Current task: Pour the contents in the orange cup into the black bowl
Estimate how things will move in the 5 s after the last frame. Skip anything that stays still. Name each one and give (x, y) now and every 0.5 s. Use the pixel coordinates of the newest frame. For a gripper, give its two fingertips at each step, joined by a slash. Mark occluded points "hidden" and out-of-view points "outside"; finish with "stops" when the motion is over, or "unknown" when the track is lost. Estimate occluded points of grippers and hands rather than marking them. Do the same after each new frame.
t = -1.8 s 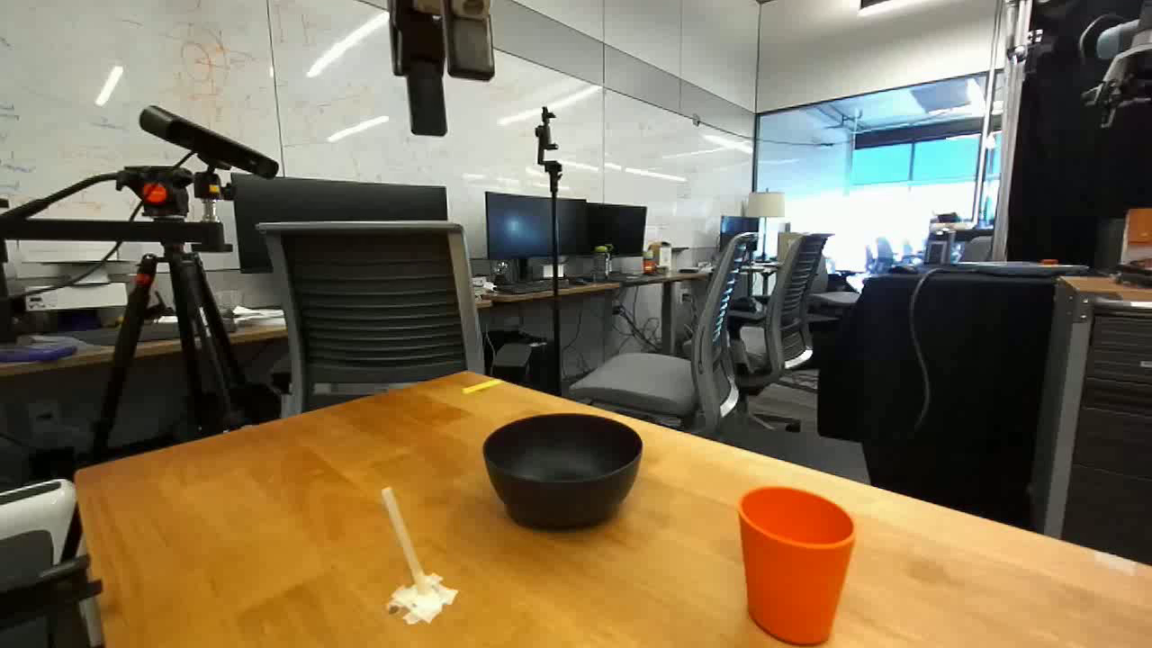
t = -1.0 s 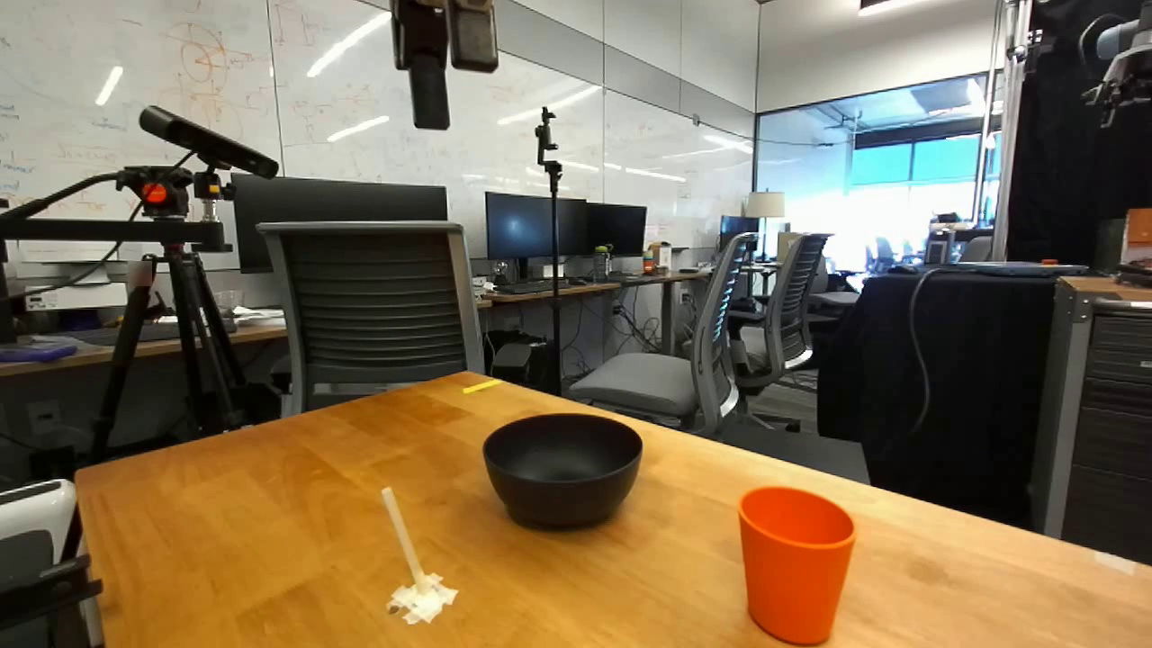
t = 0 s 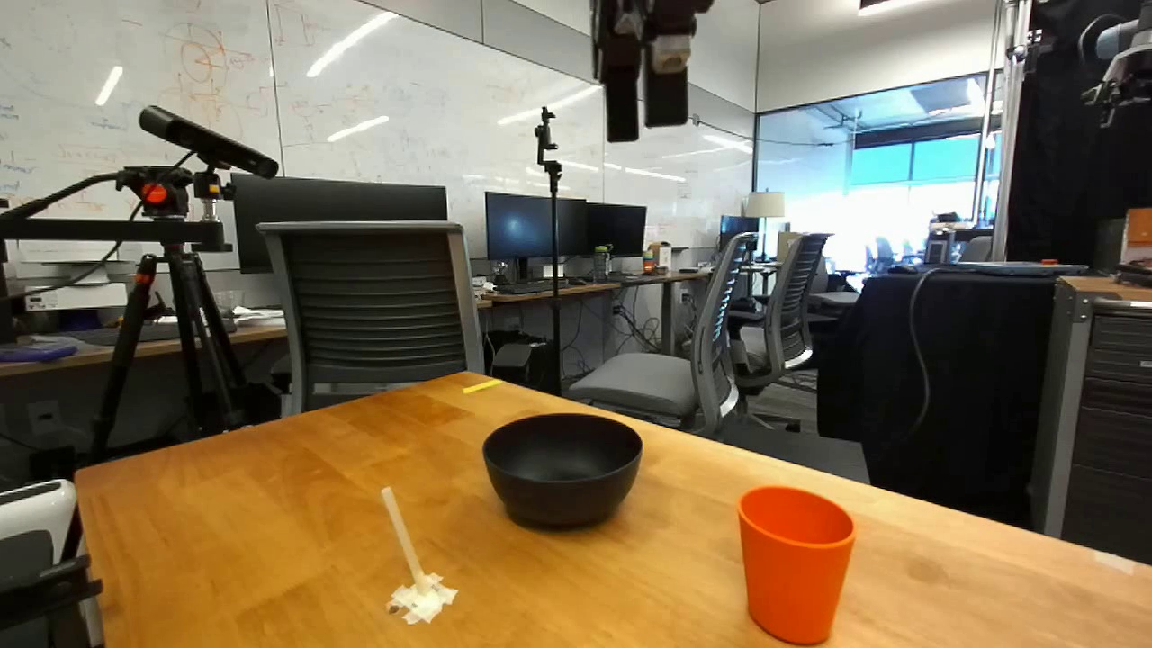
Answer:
orange cup: (796, 562) (796, 562) (796, 562) (796, 562) (796, 562) (796, 562) (796, 562) (796, 562) (810, 558) (819, 553) (812, 546)
gripper: (673, 126)/(630, 143) (768, 211)/(720, 210) (810, 305)/(762, 288) (843, 416)/(791, 378) (856, 504)/(801, 448) (851, 561)/(798, 493) (839, 602)/(792, 528) (837, 614)/(807, 560) (832, 596)/(828, 587) (836, 579)/(833, 573) (834, 565)/(830, 559)

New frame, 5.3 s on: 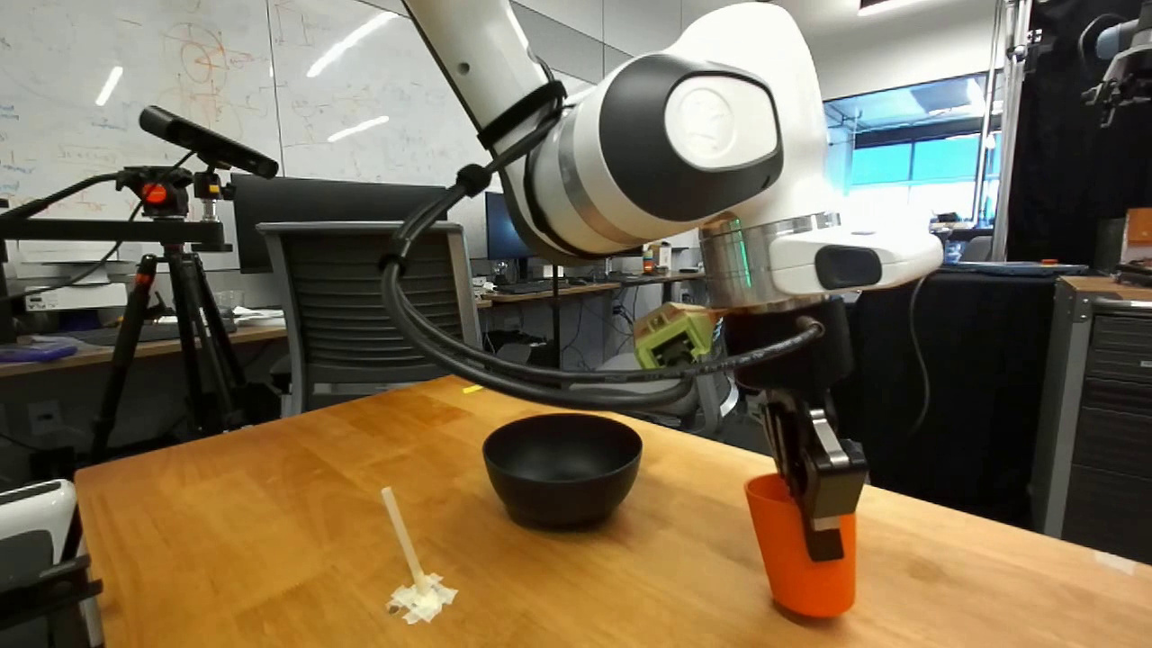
orange cup: (805, 542) (788, 535) (779, 516) (767, 486) (721, 462) (676, 437) (673, 414) (656, 417) (648, 421) (647, 411) (644, 392)
gripper: (826, 558)/(823, 552) (810, 543)/(806, 538) (803, 521)/(798, 516) (795, 482)/(790, 478) (739, 439)/(735, 437) (689, 422)/(685, 421) (677, 403)/(675, 402) (656, 405)/(655, 404) (638, 414)/(638, 413) (640, 395)/(640, 394) (631, 372)/(632, 371)

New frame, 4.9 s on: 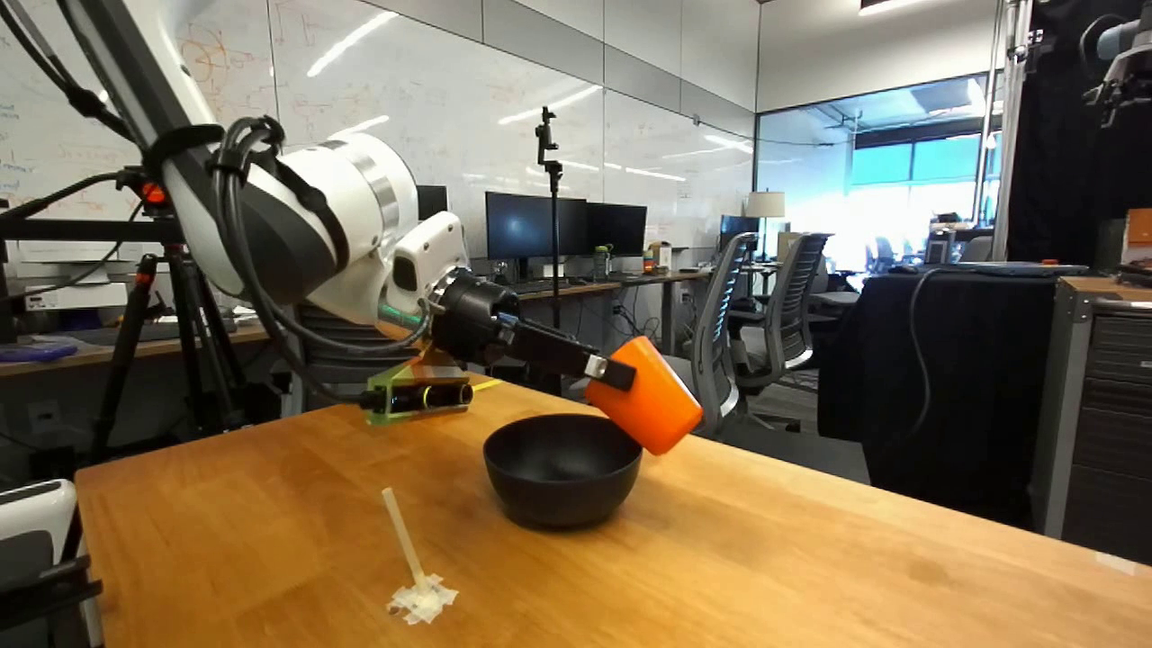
orange cup: (644, 394) (644, 387) (650, 376) (636, 364) (627, 353) (624, 338) (621, 329) (618, 323) (620, 319) (626, 316) (630, 312)
black bowl: (562, 470) (562, 470) (562, 470) (563, 470) (567, 470) (577, 468) (584, 468) (588, 468) (596, 468) (605, 468) (610, 468)
small yellow disc: hidden hidden hidden hidden hidden (571, 365) (566, 380) (561, 440) (579, 470) (592, 472) (600, 473)
small white disc: hidden hidden hidden hidden hidden (563, 464) (587, 464) (606, 468) (612, 470) (619, 468) (625, 468)
gripper: (632, 376)/(634, 376) (628, 371)/(630, 371) (630, 360)/(631, 360) (617, 352)/(619, 352) (605, 341)/(606, 341) (601, 328)/(603, 328) (596, 317)/(598, 317) (592, 311)/(594, 312) (592, 306)/(594, 307) (596, 302)/(599, 304) (599, 298)/(602, 299)

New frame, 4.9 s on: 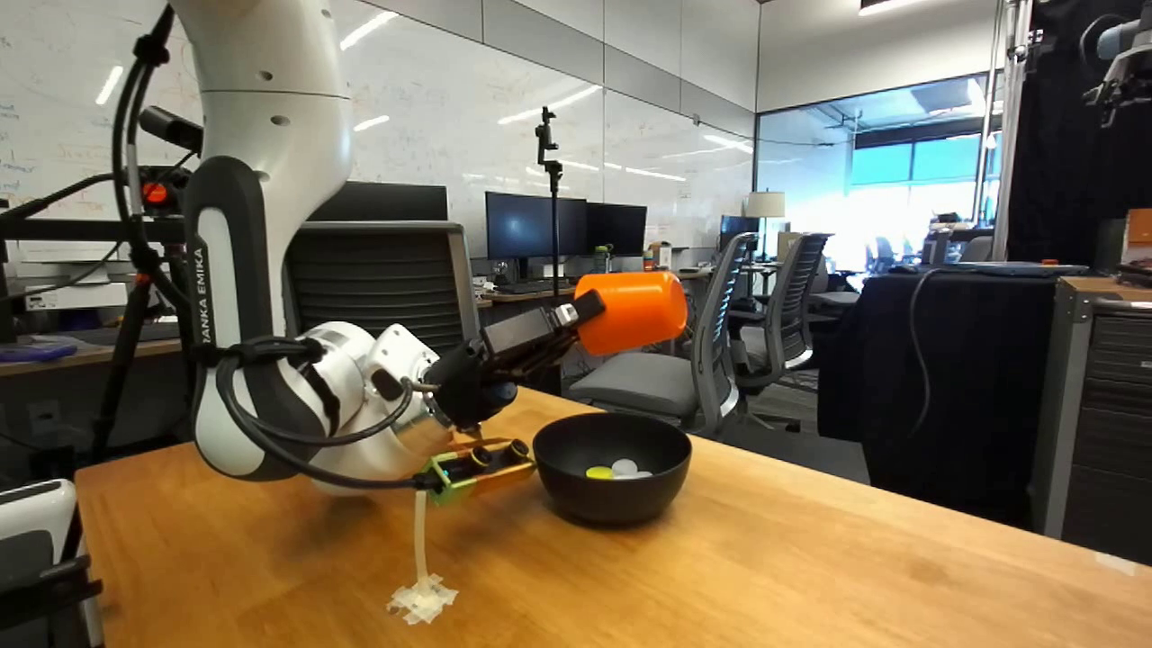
orange cup: (630, 311) (633, 319) (650, 371) (663, 387) (657, 386) (654, 369) (660, 353) (670, 411) (676, 488) (680, 497) (679, 505)
gripper: (599, 299)/(602, 300) (601, 303)/(603, 304) (625, 353)/(627, 354) (649, 370)/(650, 371) (653, 378)/(652, 378) (652, 351)/(651, 350) (673, 337)/(670, 335) (689, 414)/(687, 410) (685, 508)/(684, 502) (686, 507)/(685, 501) (696, 504)/(695, 499)

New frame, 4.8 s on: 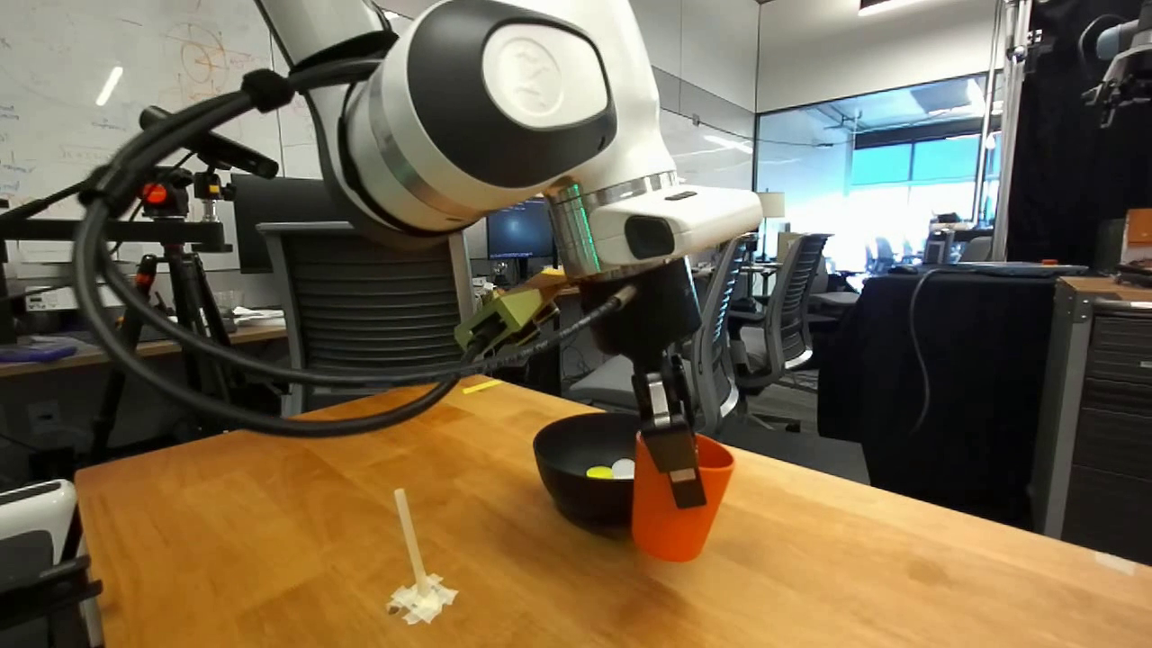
orange cup: (680, 495) (678, 519) (675, 544) (668, 555) (661, 550) (677, 552) stops
gripper: (692, 502)/(691, 497) (692, 519)/(691, 513) (694, 551)/(692, 545) (690, 591)/(678, 559) (688, 593)/(666, 535) (678, 540)/(652, 490) (640, 472)/(610, 430) (554, 460)/(512, 423) (552, 482)/(490, 442) (553, 489)/(486, 449) (551, 490)/(484, 450)

